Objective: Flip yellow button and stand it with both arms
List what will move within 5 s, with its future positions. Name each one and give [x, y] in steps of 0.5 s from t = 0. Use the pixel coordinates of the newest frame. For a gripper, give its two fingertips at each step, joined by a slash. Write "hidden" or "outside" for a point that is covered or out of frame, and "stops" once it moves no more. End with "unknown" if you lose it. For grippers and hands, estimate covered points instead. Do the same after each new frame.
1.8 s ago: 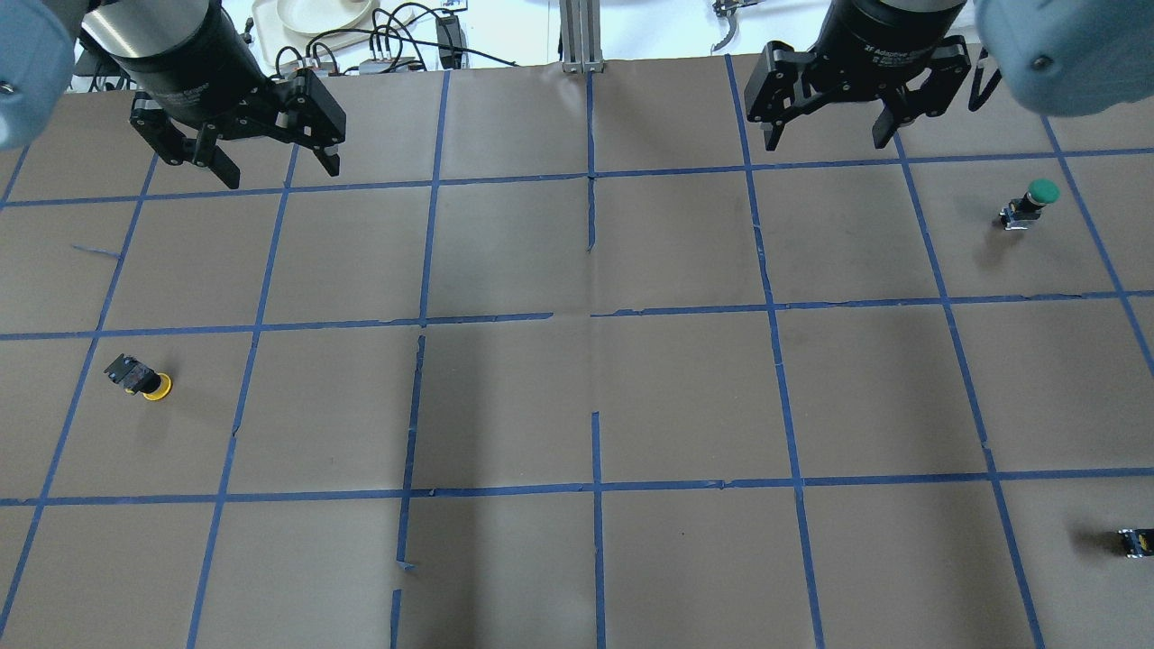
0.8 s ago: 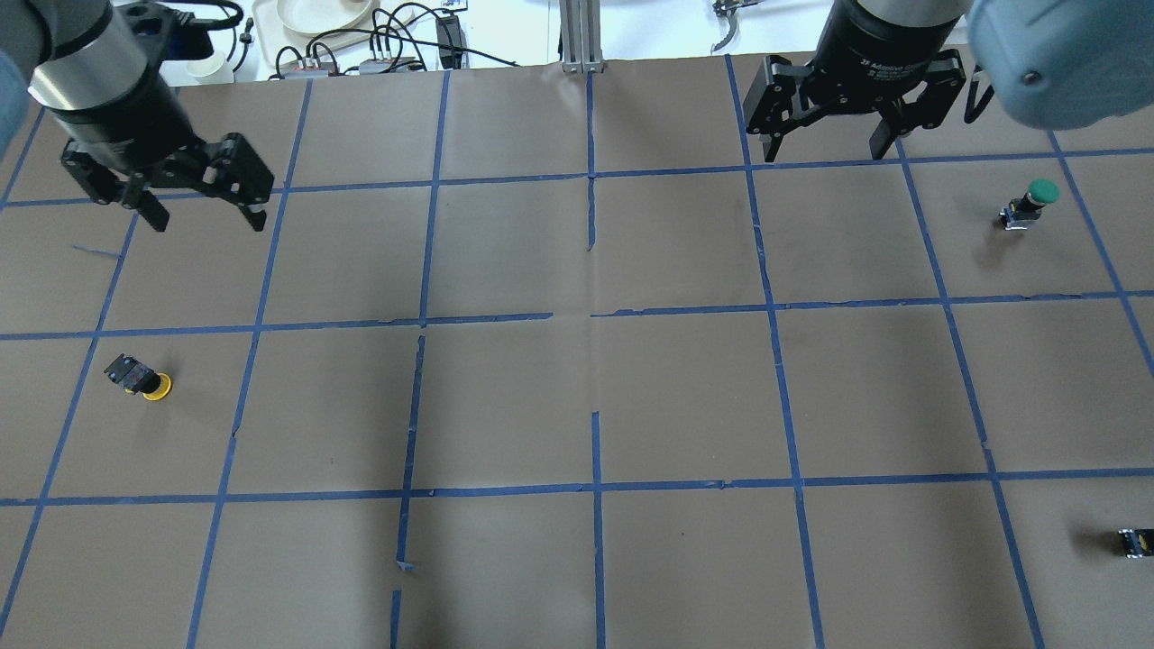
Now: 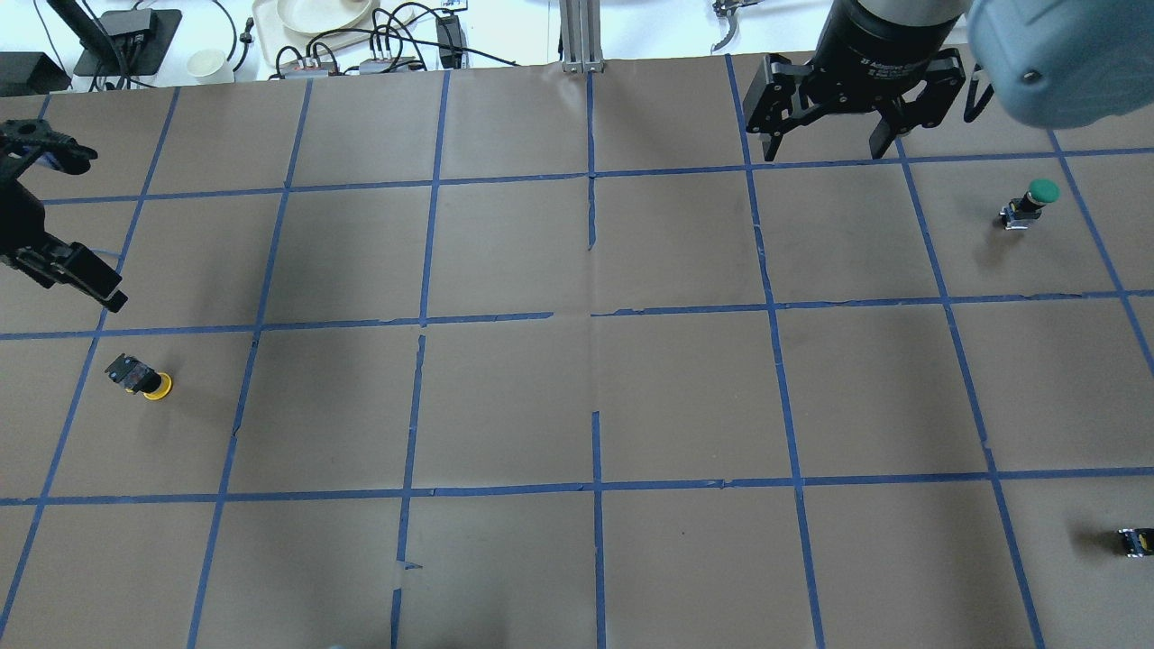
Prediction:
yellow push button: [139, 379] [139, 379] [139, 379] [139, 379] [165, 371] [192, 363] [235, 349] [296, 329] [356, 308] [415, 261] [473, 209]
robot's left gripper: [54, 286]/[116, 307] [73, 333]/[121, 366] [91, 354]/[131, 391] [107, 348]/[139, 384] [121, 362]/[134, 377] [145, 351]/[158, 364] [224, 337]/[238, 344] [291, 319]/[306, 320] [334, 303]/[348, 300] [397, 264]/[410, 254] [456, 212]/[462, 193]

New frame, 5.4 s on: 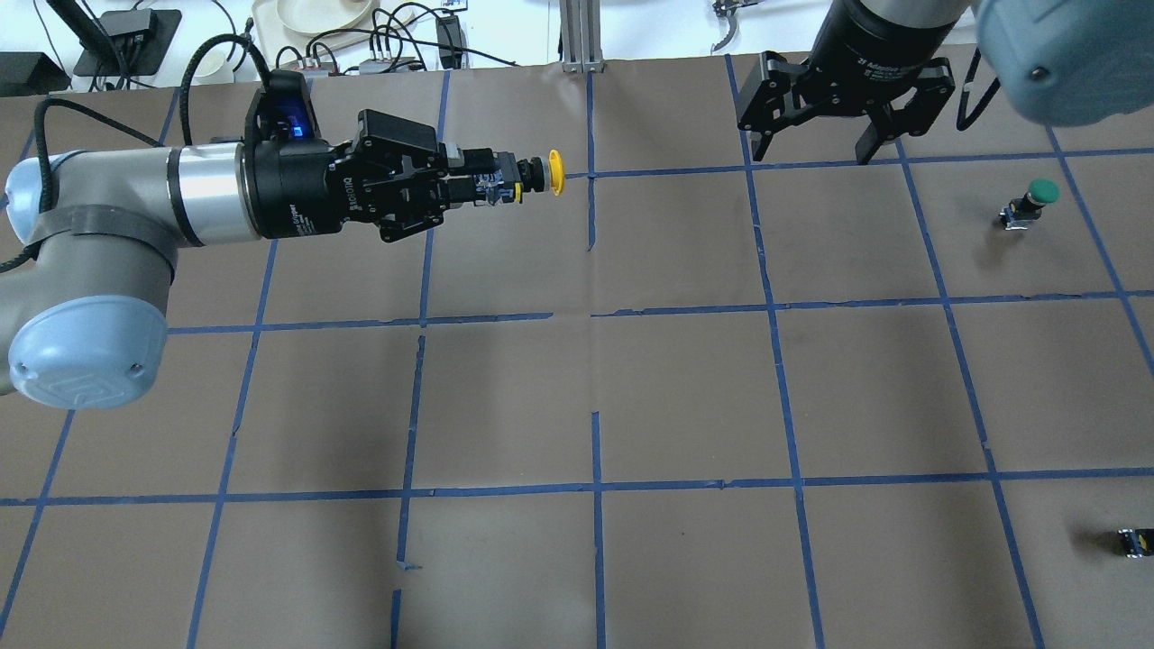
yellow push button: [519, 177] [523, 173] [526, 169] [526, 166] [525, 162] [525, 160] [525, 160] [525, 160] [525, 159] [546, 172] [635, 240]
robot's left gripper: [494, 186]/[496, 162] [504, 180]/[502, 156] [504, 179]/[502, 154] [504, 175]/[501, 150] [503, 172]/[500, 147] [503, 171]/[500, 146] [503, 171]/[500, 146] [503, 171]/[500, 146] [499, 182]/[492, 134] [487, 196]/[479, 126] [467, 231]/[479, 171]
robot's right gripper: [760, 152]/[855, 158] [754, 122]/[823, 183] [663, 86]/[713, 173] [579, 94]/[627, 175] [563, 64]/[599, 147] [550, 88]/[586, 172] [541, 114]/[568, 173] [542, 127]/[559, 164] [543, 125]/[560, 162] [562, 138]/[582, 171] [645, 210]/[673, 225]

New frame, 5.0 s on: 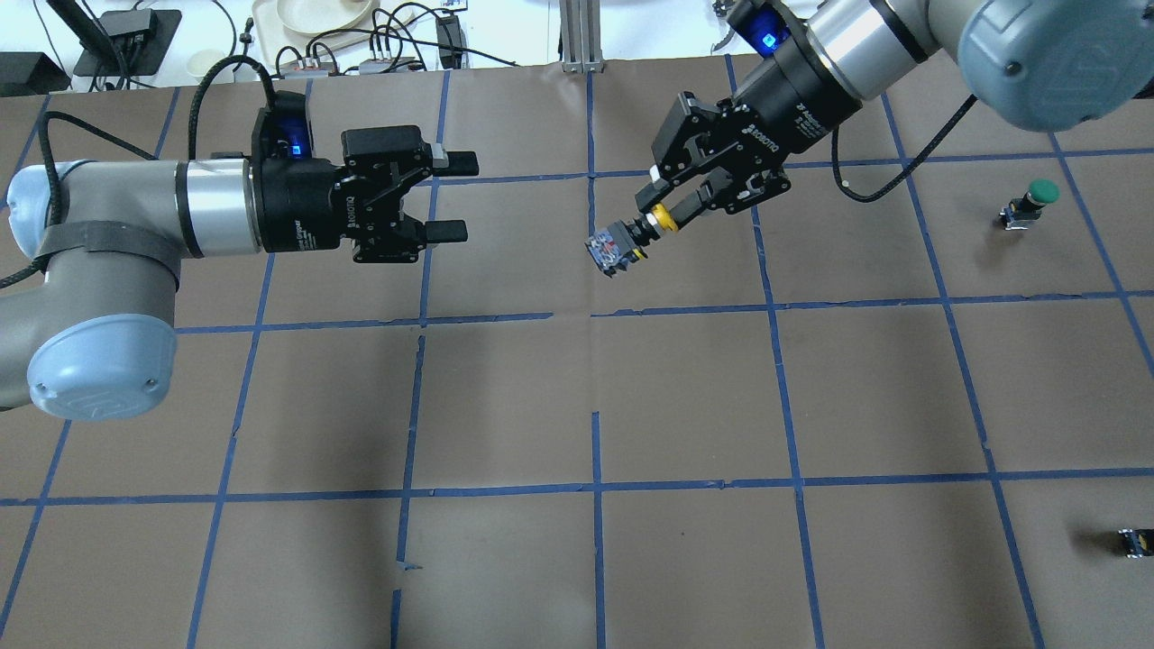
yellow push button: [629, 240] [714, 250] [842, 273] [946, 302] [1010, 322] [1059, 337] [1094, 349] stops
robot's left gripper: [468, 228]/[479, 167] [434, 261]/[467, 212] [373, 284]/[424, 246] [280, 290]/[350, 265] [251, 251]/[335, 237] [275, 239]/[364, 236] [275, 249]/[366, 246] [266, 254]/[360, 253] [268, 250]/[362, 248] stops
robot's right gripper: [640, 206]/[667, 222] [715, 220]/[745, 235] [847, 241]/[881, 258] [954, 288]/[987, 306] [1028, 300]/[1050, 325] [1070, 318]/[1086, 344] [1114, 333]/[1131, 358] [1101, 336]/[1116, 360] [1110, 321]/[1138, 363] [1126, 280]/outside [1100, 248]/outside

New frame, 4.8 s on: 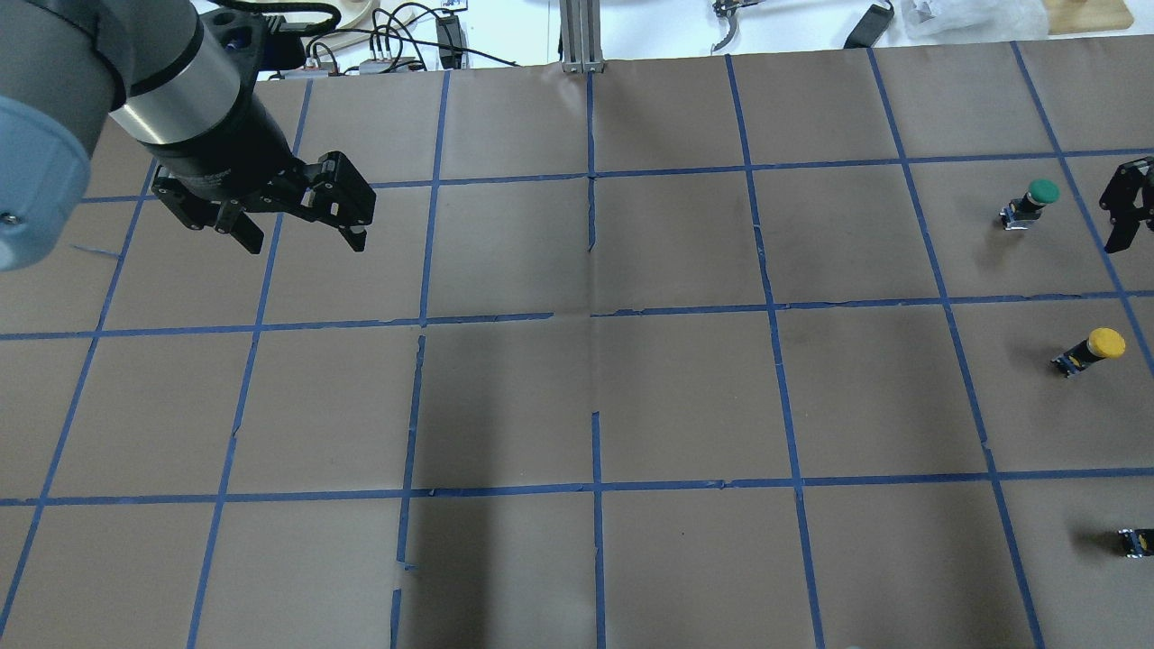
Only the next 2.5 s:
robot's right gripper: [1117, 253]/outside [1061, 227]/[1133, 284] [932, 177]/[1025, 220] [827, 160]/[928, 179] [782, 165]/[883, 164] [783, 175]/[883, 167]

